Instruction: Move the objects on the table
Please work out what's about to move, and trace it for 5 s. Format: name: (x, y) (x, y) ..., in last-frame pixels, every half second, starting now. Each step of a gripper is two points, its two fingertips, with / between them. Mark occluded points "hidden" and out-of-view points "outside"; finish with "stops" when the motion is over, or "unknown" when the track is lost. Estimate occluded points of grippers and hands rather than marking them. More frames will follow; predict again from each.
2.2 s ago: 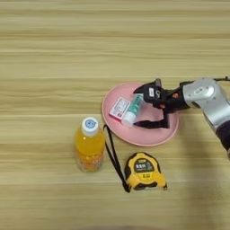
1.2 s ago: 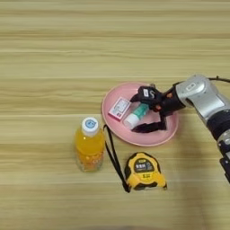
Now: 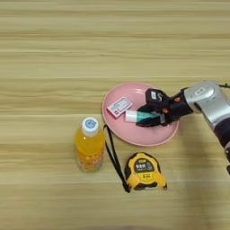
green and white glue stick: (146, 118) (154, 107) (187, 87) (205, 96) (201, 102) (197, 107) stops
black robot gripper: (137, 111)/(136, 124) (145, 99)/(142, 112) (179, 77)/(173, 88) (199, 87)/(191, 95) (195, 92)/(187, 100) (191, 98)/(183, 106) (193, 96)/(180, 108) (192, 91)/(175, 107) (179, 74)/(163, 94) (167, 57)/(151, 82) (154, 46)/(139, 74)

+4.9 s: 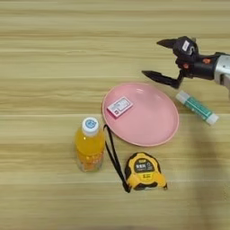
small red and white box: (120, 107) (120, 107) (120, 107) (120, 107) (120, 107) (119, 106) (119, 105) (115, 90) (100, 89) (86, 97) (85, 106)
black robot gripper: (157, 43)/(142, 72) (145, 60)/(130, 85) (134, 77)/(117, 99) (132, 86)/(112, 104) (130, 97)/(110, 115) (128, 98)/(109, 115) (127, 96)/(109, 113) (122, 81)/(104, 99) (108, 79)/(91, 99) (92, 87)/(78, 107) (90, 96)/(78, 117)

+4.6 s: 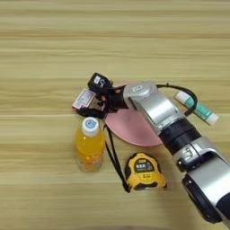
small red and white box: (84, 100) (85, 108) (84, 112) stops
black robot gripper: (90, 89)/(76, 110) (90, 97)/(78, 119) (87, 97)/(75, 120) (103, 81)/(89, 105) (118, 66)/(102, 90) (134, 48)/(115, 76) (152, 65)/(137, 100) (142, 114)/(144, 156) (139, 134)/(148, 178) (136, 141)/(146, 185) (134, 146)/(145, 189)

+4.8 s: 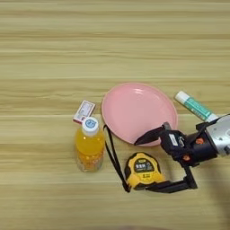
yellow and black tape measure: (144, 172) (144, 172) (144, 172) (144, 164) (143, 130) (153, 87) (151, 96) (146, 96) (139, 98) (135, 101) (134, 101)
black robot gripper: (134, 144)/(145, 189) (132, 149)/(144, 190) (131, 153)/(142, 191) (131, 147)/(139, 180) (133, 112)/(139, 144) (151, 70)/(144, 97) (148, 80)/(140, 103) (145, 81)/(135, 101) (141, 84)/(128, 102) (139, 81)/(124, 102) (136, 58)/(120, 83)

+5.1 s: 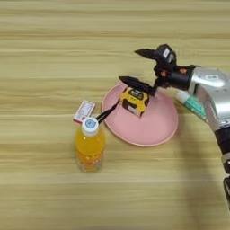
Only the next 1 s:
black robot gripper: (134, 52)/(119, 77) (116, 51)/(106, 88) (106, 74)/(106, 118)

